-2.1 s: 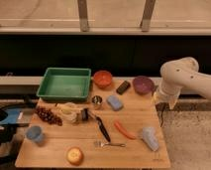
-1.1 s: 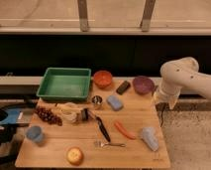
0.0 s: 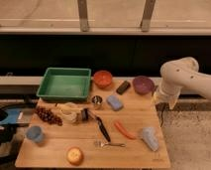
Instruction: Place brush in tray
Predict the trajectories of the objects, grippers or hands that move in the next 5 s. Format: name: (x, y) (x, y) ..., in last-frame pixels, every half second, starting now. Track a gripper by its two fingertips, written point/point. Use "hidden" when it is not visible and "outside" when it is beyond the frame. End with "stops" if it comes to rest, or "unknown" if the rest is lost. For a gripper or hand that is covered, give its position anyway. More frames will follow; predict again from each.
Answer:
robot's right gripper: (152, 106)/(172, 108) (146, 107)/(166, 108) (121, 107)/(140, 104) (98, 110)/(117, 106) (98, 111)/(117, 106) (86, 117)/(104, 112) (88, 121)/(104, 116) (90, 122)/(105, 118) (92, 126)/(105, 121) (98, 124)/(100, 124) (98, 126)/(99, 125)

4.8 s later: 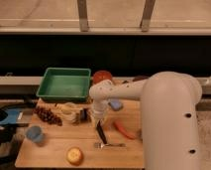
black-handled dish brush: (93, 123) (95, 119) (98, 114) (102, 108) (98, 97) (87, 91) (78, 88) (78, 88) (80, 85) (80, 82) (79, 83)
robot's right gripper: (98, 126)/(100, 125) (100, 122)/(101, 122) (104, 118)/(105, 117) (107, 111)/(109, 111) (103, 100)/(104, 100) (92, 94)/(93, 94) (84, 90)/(85, 90) (84, 90)/(85, 90) (89, 88)/(90, 88) (85, 83)/(86, 83) (82, 86)/(87, 85)

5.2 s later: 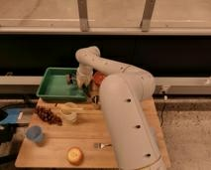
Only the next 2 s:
robot's right gripper: (80, 88)/(89, 85) (77, 89)/(91, 85) (77, 88)/(92, 83) (84, 81)/(99, 76) (93, 80)/(109, 76)

